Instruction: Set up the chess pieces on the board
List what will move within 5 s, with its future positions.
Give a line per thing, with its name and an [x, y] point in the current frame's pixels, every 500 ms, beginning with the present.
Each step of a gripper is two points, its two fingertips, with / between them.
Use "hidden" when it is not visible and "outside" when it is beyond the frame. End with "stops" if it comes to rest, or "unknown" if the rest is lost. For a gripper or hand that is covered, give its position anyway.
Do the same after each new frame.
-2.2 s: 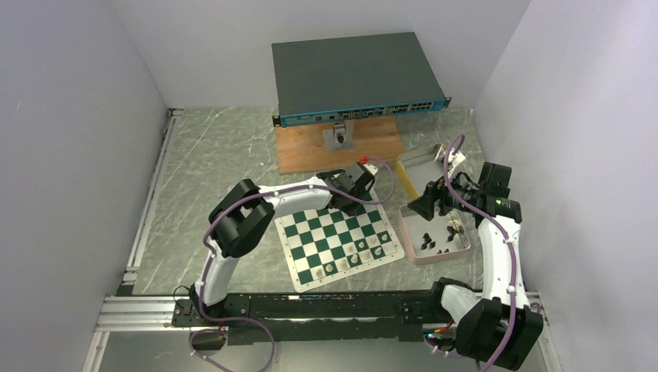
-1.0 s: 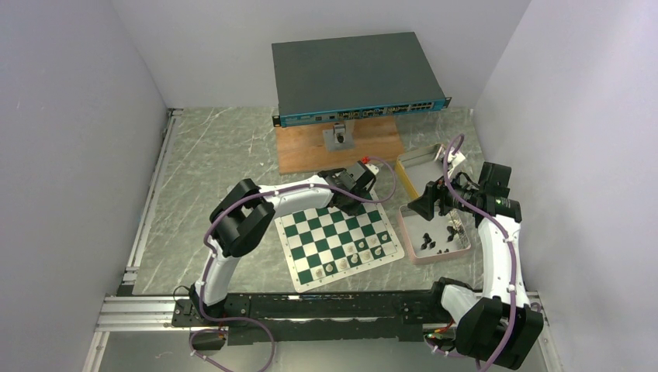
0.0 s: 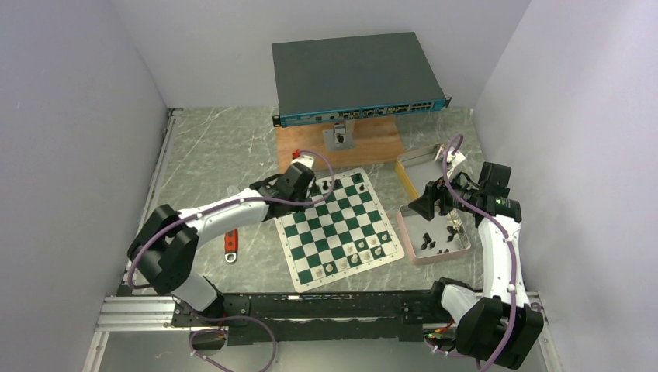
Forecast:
robot's left gripper: [297, 201]/[297, 201] [284, 199]/[284, 199] [284, 203]/[284, 203] [285, 206]/[285, 206] [281, 206]/[288, 207] [285, 201]/[297, 203] [291, 203]/[311, 209] [299, 207]/[316, 218] stops
robot's right gripper: [409, 204]/[425, 192] [410, 204]/[425, 192] [410, 204]/[425, 192] [410, 204]/[425, 192] [410, 204]/[425, 192] [410, 204]/[425, 192] [417, 205]/[434, 193] [428, 218]/[444, 209] [432, 238]/[441, 234] [433, 245]/[438, 243] [434, 243]/[435, 243]

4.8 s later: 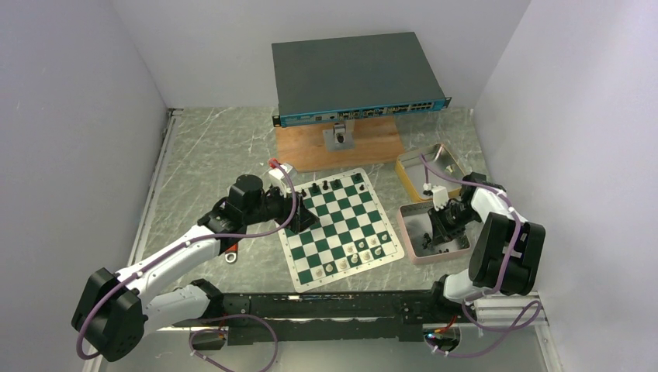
black chess pawn: [432, 245] hidden hidden hidden hidden hidden hidden hidden [322, 221] hidden hidden
robot's left gripper: [303, 208]/[319, 219] [303, 207]/[319, 219] [295, 199]/[313, 212] [271, 194]/[296, 204] [242, 202]/[270, 200] [228, 209]/[257, 203] [229, 209]/[257, 203] [250, 209]/[277, 210] [274, 205]/[299, 212] [308, 204]/[328, 213] [318, 211]/[328, 216]
robot's right gripper: [433, 244]/[435, 243] [440, 230]/[441, 230] [420, 211]/[421, 210] [360, 211]/[360, 210] [327, 219]/[327, 218] [323, 222]/[323, 221] [323, 226]/[323, 216] [337, 226]/[335, 209] [372, 216]/[376, 194] [387, 214]/[393, 195] [386, 216]/[392, 196]

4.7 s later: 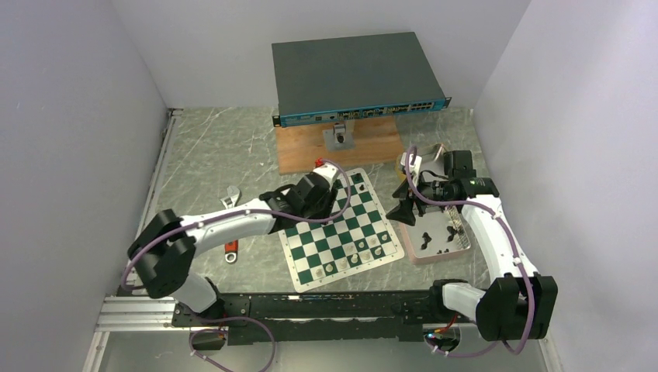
robot's left gripper: [316, 206]/[330, 212] [320, 212]/[328, 216] [321, 213]/[326, 216] [320, 214]/[325, 216] [320, 215]/[325, 218] [321, 218]/[324, 219] [315, 214]/[315, 214] [299, 201]/[299, 201] stops

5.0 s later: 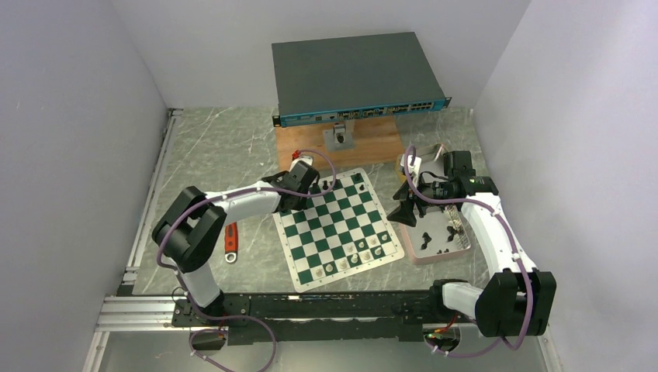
robot's left gripper: [296, 202]/[297, 202] [295, 205]/[296, 205] [295, 205]/[296, 205] [295, 204]/[297, 204] [293, 204]/[300, 205] [293, 196]/[307, 199] [287, 204]/[312, 213] [286, 199]/[310, 211] [286, 201]/[311, 213] stops
robot's right gripper: [387, 217]/[393, 198] [387, 217]/[393, 198] [387, 217]/[393, 198] [387, 217]/[393, 198] [387, 217]/[393, 198] [390, 216]/[396, 197] [414, 225]/[425, 211] [420, 243]/[433, 234] [425, 239]/[435, 234] [428, 238]/[433, 236] [429, 234]/[432, 231]

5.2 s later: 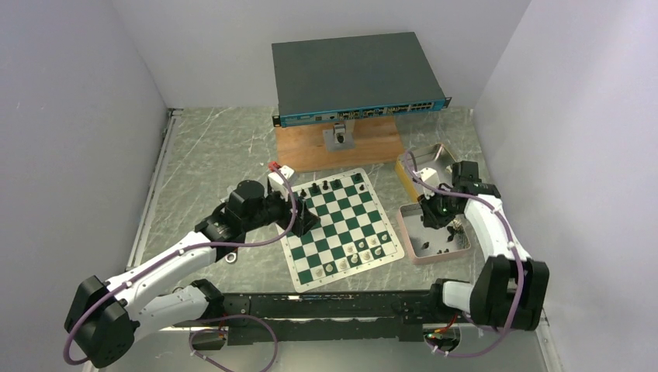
black chess knight: [424, 221] [405, 212] [400, 212] [395, 212] [395, 212] [393, 213] [390, 216] hidden hidden hidden hidden
robot's left gripper: [300, 203]/[320, 219] [335, 209]/[347, 216] [368, 211]/[382, 211] [379, 206]/[392, 206] [386, 207]/[395, 208] [398, 209]/[398, 209] [383, 212]/[383, 212] [346, 201]/[346, 201] [308, 193]/[308, 193] [293, 186]/[293, 186] [289, 187]/[289, 187]
robot's right gripper: [425, 224]/[428, 221] [406, 214]/[409, 211] [399, 214]/[401, 211] [396, 215]/[398, 211] [396, 215]/[398, 211] [396, 215]/[398, 212] [393, 223]/[401, 206] stops

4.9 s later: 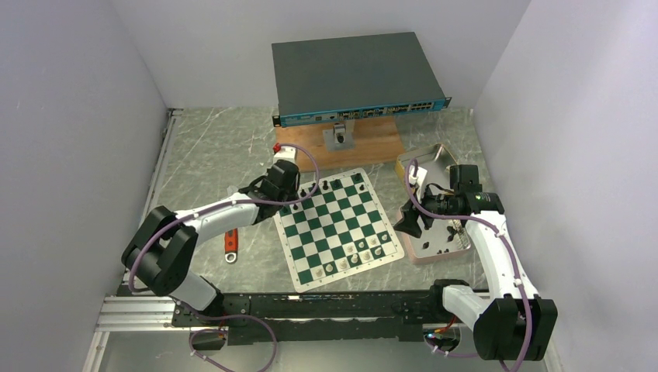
robot's left gripper: [289, 187]/[289, 187] [289, 191]/[289, 191] [291, 192]/[291, 192] [291, 193]/[292, 193] [292, 192]/[293, 192] [292, 191]/[294, 192] [289, 192]/[296, 192] [284, 181]/[298, 182] [283, 192]/[306, 201] [287, 196]/[308, 208] [289, 197]/[310, 210]
robot's right gripper: [394, 227]/[402, 209] [394, 227]/[402, 209] [394, 227]/[402, 209] [394, 228]/[402, 210] [394, 228]/[402, 211] [394, 228]/[402, 211] [394, 229]/[402, 211] [395, 228]/[403, 211] [418, 223]/[429, 211] [424, 240]/[434, 231] [422, 244]/[430, 237]

